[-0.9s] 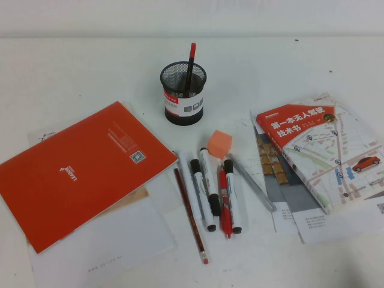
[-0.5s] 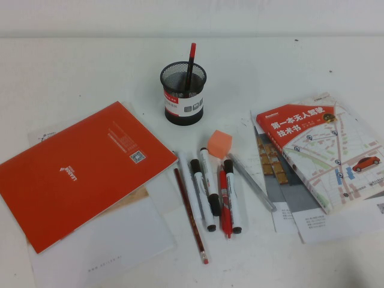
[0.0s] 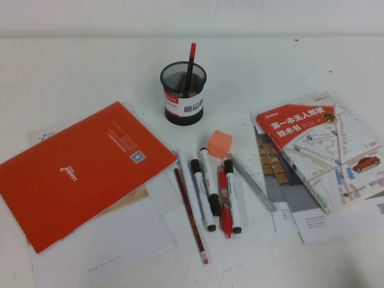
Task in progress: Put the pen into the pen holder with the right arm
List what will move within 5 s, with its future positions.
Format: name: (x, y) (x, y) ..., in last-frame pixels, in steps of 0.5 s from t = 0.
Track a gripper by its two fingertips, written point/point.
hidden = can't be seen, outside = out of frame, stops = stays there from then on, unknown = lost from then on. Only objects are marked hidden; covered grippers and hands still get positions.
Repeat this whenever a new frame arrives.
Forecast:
silver-gray pen: (253, 182) (253, 182) (253, 182) (253, 182) (253, 182) (253, 182) (253, 182) (255, 180) (258, 175) (262, 170) (246, 139)
black robot gripper: outside outside outside outside (361, 190)/(378, 197) (322, 183)/(342, 191) (257, 170)/(281, 176) (231, 162)/(256, 167) (230, 158)/(254, 164) (228, 153)/(252, 161) (214, 132)/(235, 138)

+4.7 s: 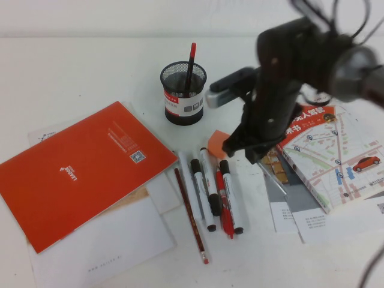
silver-gray pen: (263, 168) (235, 120) (206, 71) (183, 36) (179, 54) (175, 72) (188, 79) stops
black robot gripper: (228, 151)/(251, 160) (204, 119)/(224, 124) (180, 88)/(197, 88) (162, 58)/(176, 57) (169, 37)/(177, 43) (175, 16)/(179, 28) (261, 39)/(259, 83) (305, 141)/(335, 201) (362, 140)/(375, 216) outside outside

